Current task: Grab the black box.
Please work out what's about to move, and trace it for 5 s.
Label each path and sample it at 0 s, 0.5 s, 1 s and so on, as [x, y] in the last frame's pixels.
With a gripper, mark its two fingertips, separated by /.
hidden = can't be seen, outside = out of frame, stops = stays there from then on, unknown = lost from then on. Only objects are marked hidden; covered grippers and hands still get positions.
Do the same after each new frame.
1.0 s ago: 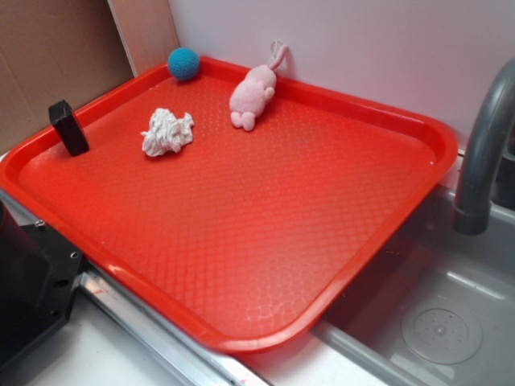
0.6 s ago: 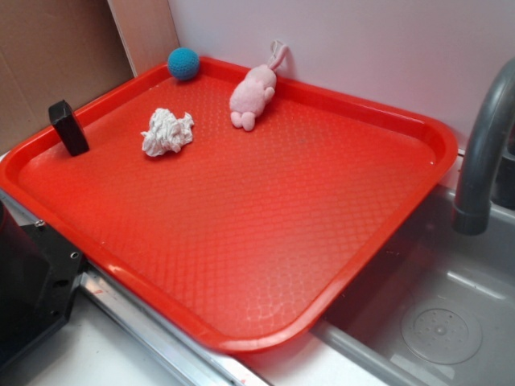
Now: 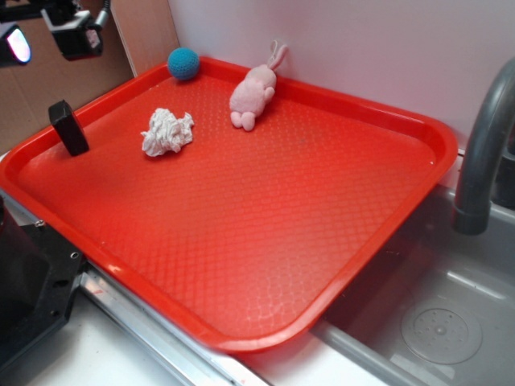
black box: [68, 128] [68, 128] [68, 128] [68, 128] [68, 128] [72, 128] [75, 129] stops
robot's right gripper: [29, 65]/[88, 59] [12, 86]/[74, 78] [17, 95]/[76, 80] [28, 111]/[85, 96] [46, 121]/[100, 106] [54, 126]/[108, 114] [72, 143]/[125, 134] [79, 145]/[116, 138] [80, 144]/[115, 138] [79, 144]/[114, 138] [77, 140]/[113, 133]

